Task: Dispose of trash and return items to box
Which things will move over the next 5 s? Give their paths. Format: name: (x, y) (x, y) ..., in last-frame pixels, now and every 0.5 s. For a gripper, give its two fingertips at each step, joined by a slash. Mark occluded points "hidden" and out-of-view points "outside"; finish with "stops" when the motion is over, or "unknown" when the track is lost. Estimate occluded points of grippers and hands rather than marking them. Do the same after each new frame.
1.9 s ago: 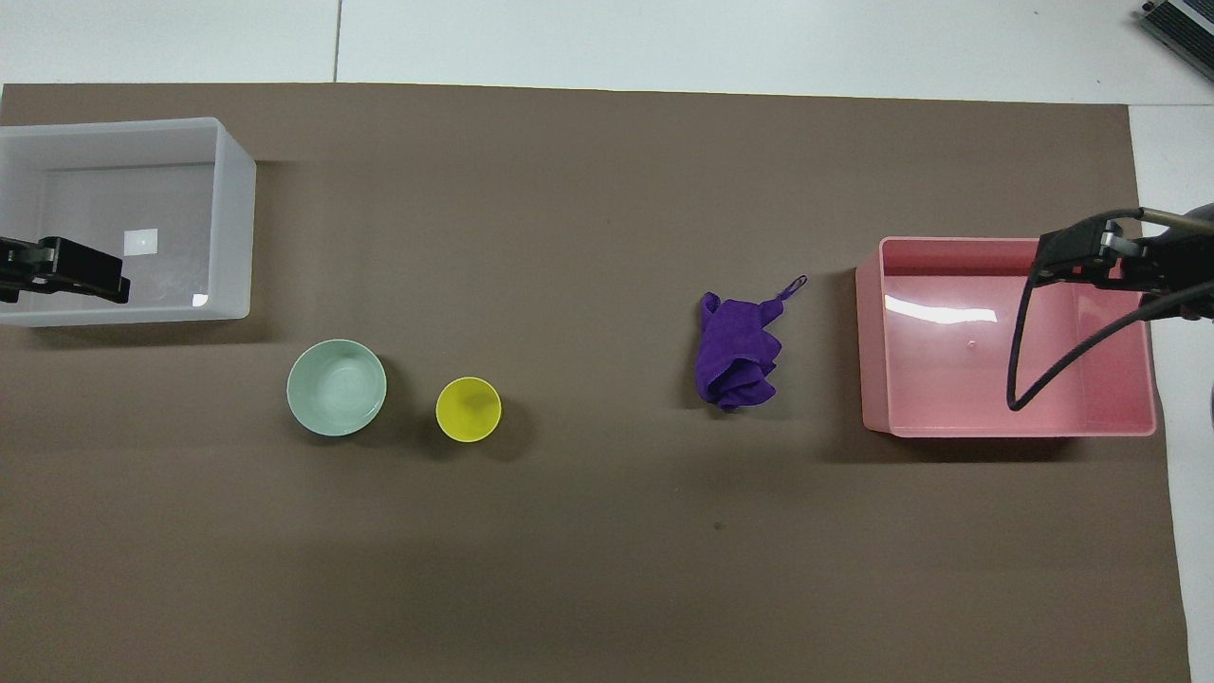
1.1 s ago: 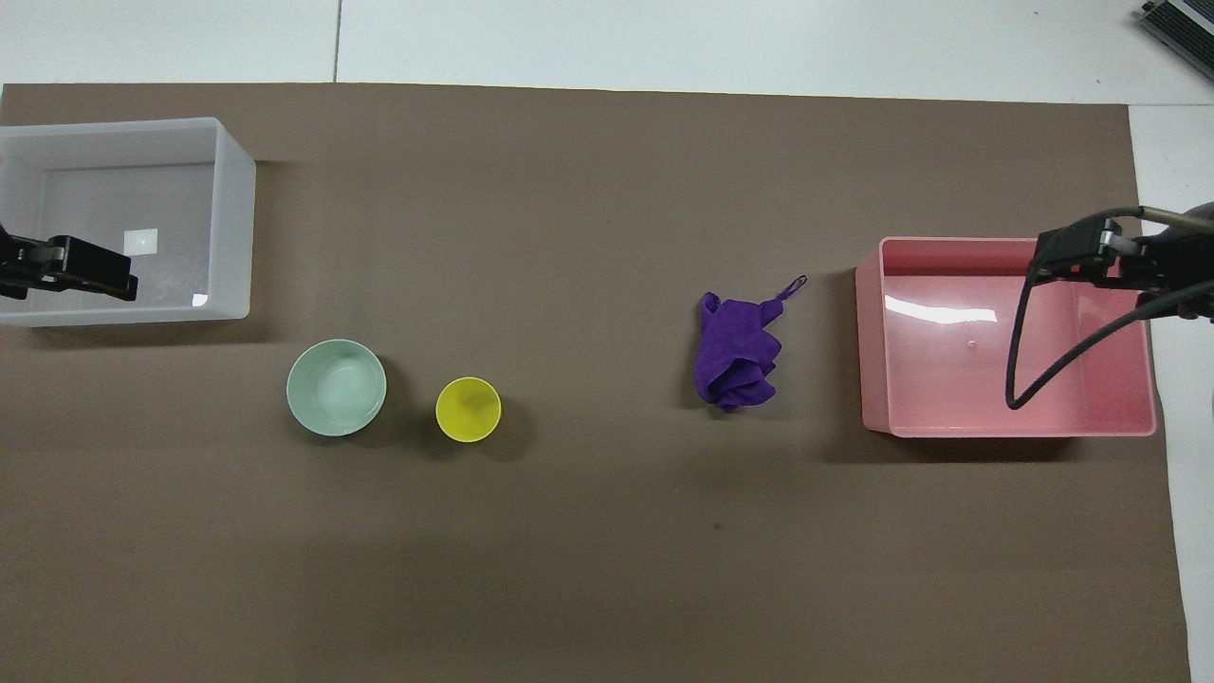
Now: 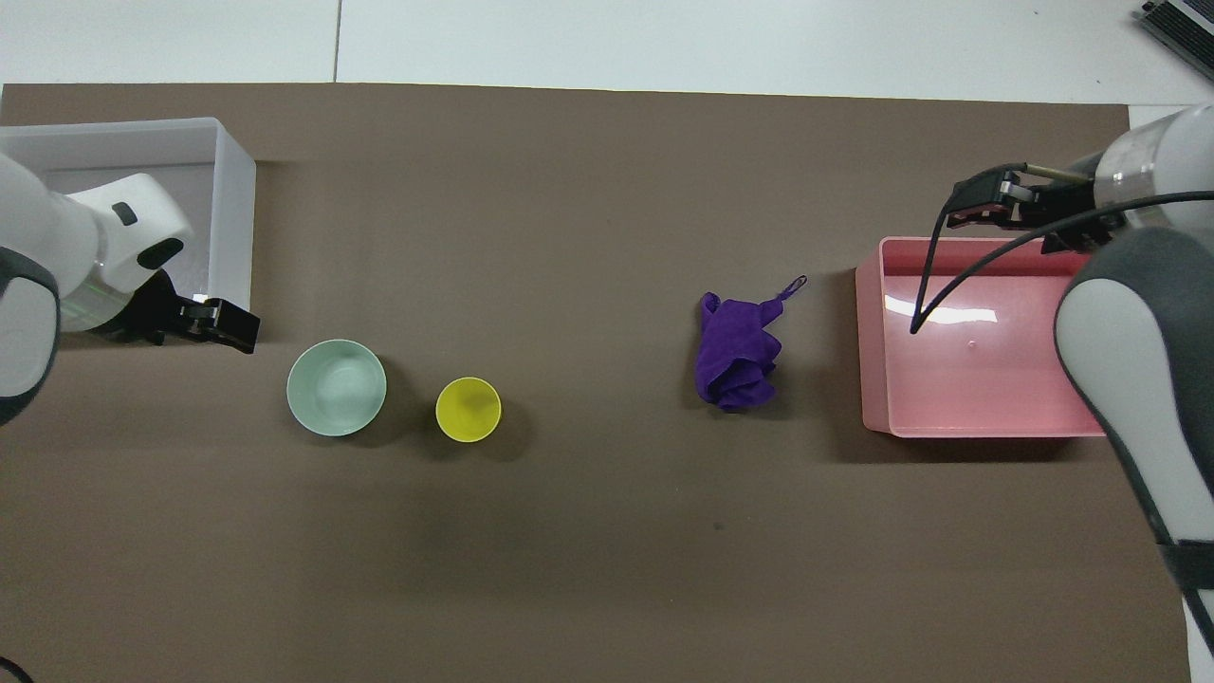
pale green bowl: (336, 387) (336, 387) (336, 387) (332, 382) (233, 313) (129, 252) (89, 231) (124, 235) (159, 237) stops
purple cloth: (740, 349) (740, 349) (740, 349) (740, 349) (740, 345) (765, 328) (875, 311) (1004, 322) (1014, 342) (969, 345) (958, 345)
robot's left gripper: (247, 340)/(163, 334) (311, 374)/(241, 367) (323, 389)/(290, 385) (298, 372)/(296, 372) (185, 300)/(182, 299) (83, 253)/(81, 253) (31, 221)/(28, 221) (98, 234)/(96, 234) (130, 242)/(95, 241) (118, 225)/(43, 220) (250, 282)/(170, 276)
robot's right gripper: (1040, 240)/(953, 216) (917, 238)/(841, 224) (844, 281)/(776, 267) (769, 317)/(704, 302) (735, 337)/(699, 330) (736, 316)/(733, 316) (893, 285)/(889, 284) (1047, 290)/(1044, 288) (1027, 320)/(1024, 318) (1056, 318)/(1009, 297) (1155, 300)/(1066, 270)

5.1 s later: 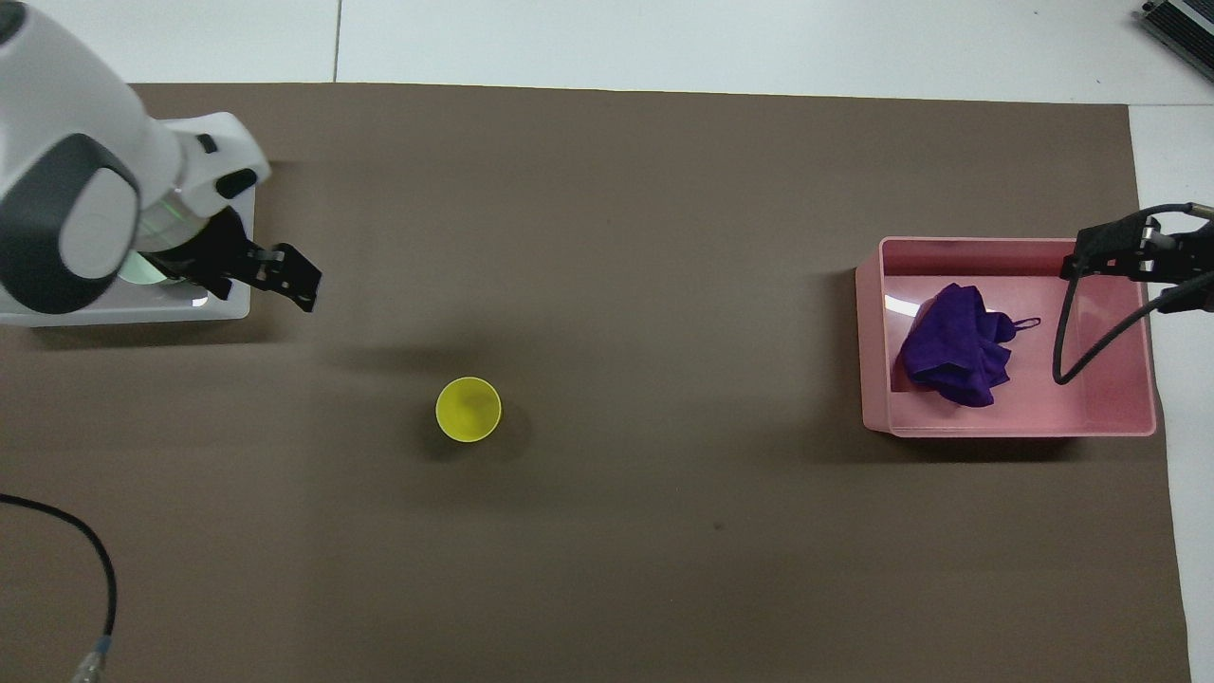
yellow cup: (468, 410) (468, 410) (470, 407) (473, 398) (443, 358) (254, 279) (128, 229) (120, 226) (141, 255) stops
robot's left gripper: (309, 301)/(232, 291) (489, 378)/(422, 352) (472, 403)/(413, 376) (460, 392)/(454, 388) (439, 359)/(437, 358) (232, 267)/(230, 266) (74, 207)/(72, 205) (99, 217)/(96, 216) (118, 250)/(115, 249) (138, 247)/(99, 230) (135, 247)/(49, 227)
robot's right gripper: (1163, 299)/(1070, 268) (1149, 307)/(1049, 282) (1131, 315)/(1029, 291) stops

